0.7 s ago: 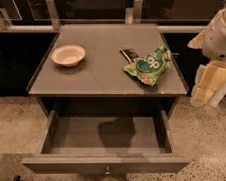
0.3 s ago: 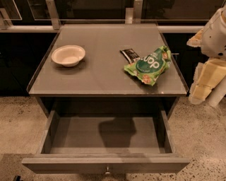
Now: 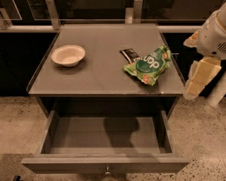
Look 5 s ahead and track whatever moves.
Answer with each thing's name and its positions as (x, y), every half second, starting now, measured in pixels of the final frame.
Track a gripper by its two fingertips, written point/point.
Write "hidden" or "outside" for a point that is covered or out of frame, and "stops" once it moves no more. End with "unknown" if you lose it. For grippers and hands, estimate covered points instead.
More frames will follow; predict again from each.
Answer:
green chip bag: (150, 66) (150, 66) (150, 66) (150, 66) (150, 66) (149, 65) (149, 65) (147, 64) (146, 63) (148, 67) (151, 80)
robot gripper: (189, 97)/(184, 43) (184, 95)/(182, 45) (177, 89)/(176, 43) (169, 81)/(169, 39) (160, 76)/(160, 39) (156, 82)/(160, 45) (156, 83)/(160, 48) (154, 73)/(158, 51) (154, 69)/(158, 51) (156, 72)/(160, 56) (161, 83)/(165, 69)

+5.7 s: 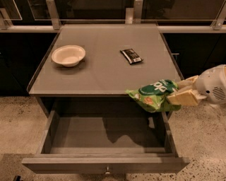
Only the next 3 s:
green chip bag: (157, 96) (155, 103) (147, 123) (142, 136) (140, 140) (139, 141) (136, 142)
robot gripper: (167, 99)/(172, 87) (165, 106)/(170, 94) (157, 125)/(161, 115) (151, 138)/(154, 129) (149, 142)/(152, 134) (148, 144)/(152, 134) (145, 150)/(151, 135)

